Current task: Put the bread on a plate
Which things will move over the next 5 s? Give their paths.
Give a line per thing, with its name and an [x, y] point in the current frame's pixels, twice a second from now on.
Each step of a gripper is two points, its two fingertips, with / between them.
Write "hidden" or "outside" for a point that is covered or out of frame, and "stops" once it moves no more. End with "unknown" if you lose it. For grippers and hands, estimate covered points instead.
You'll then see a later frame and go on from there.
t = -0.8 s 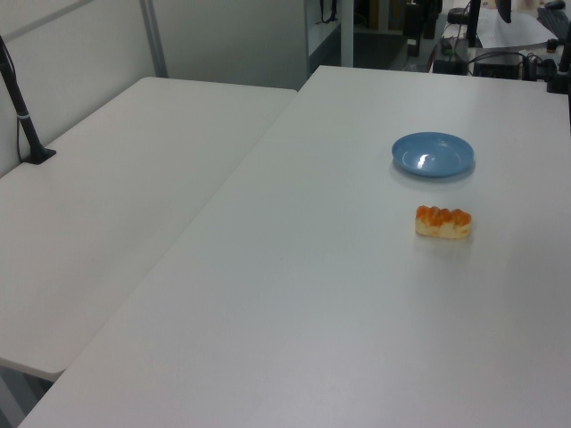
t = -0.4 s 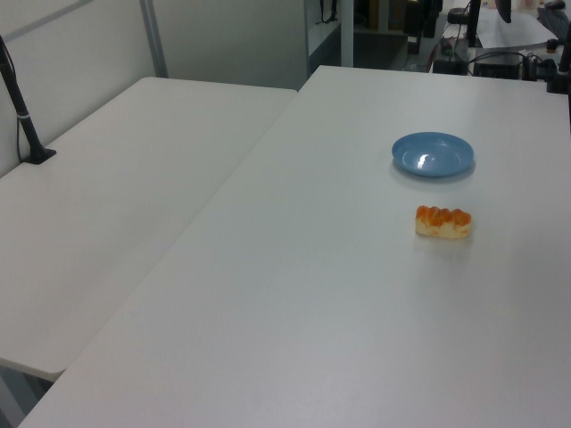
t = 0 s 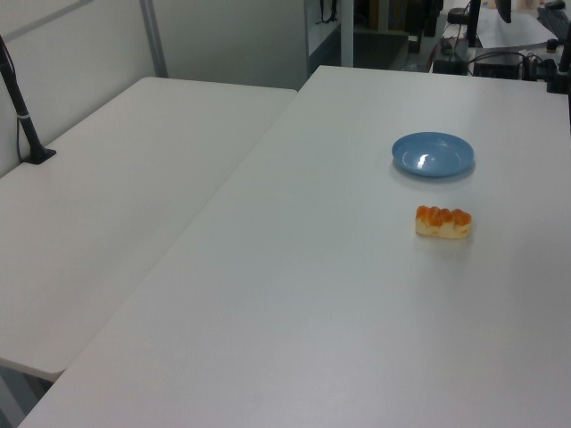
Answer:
gripper: [430, 38]/[415, 53] [430, 38]/[415, 53] [429, 38]/[415, 53] [430, 38]/[415, 53] [430, 38]/[415, 53] [430, 38]/[415, 53] [432, 45]/[417, 59] [440, 90]/[431, 108] [449, 155]/[447, 177] [450, 175]/[448, 199] [447, 195]/[444, 221]

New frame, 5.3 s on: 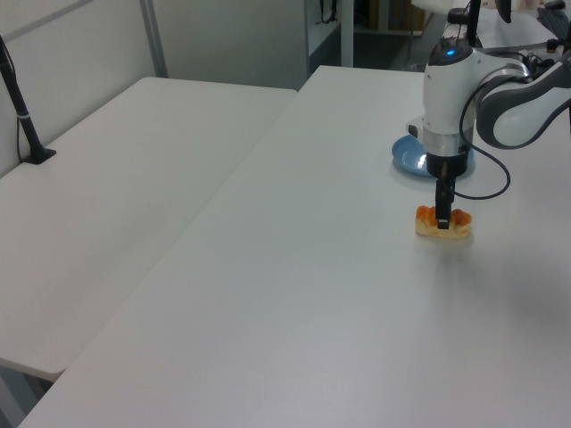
orange-topped bread loaf: [443, 222] [443, 220] [439, 212] [421, 157] [410, 104] [417, 115] [424, 126] [426, 138] [422, 151] stops
gripper: [448, 200]/[444, 227] [444, 209]/[439, 234] [440, 212]/[436, 224] [423, 156]/[416, 167] [414, 101]/[403, 108] [421, 108]/[410, 115] [430, 122]/[420, 130] [431, 138]/[422, 146] [437, 130]/[417, 148] [441, 90]/[420, 107] [450, 22]/[431, 36]

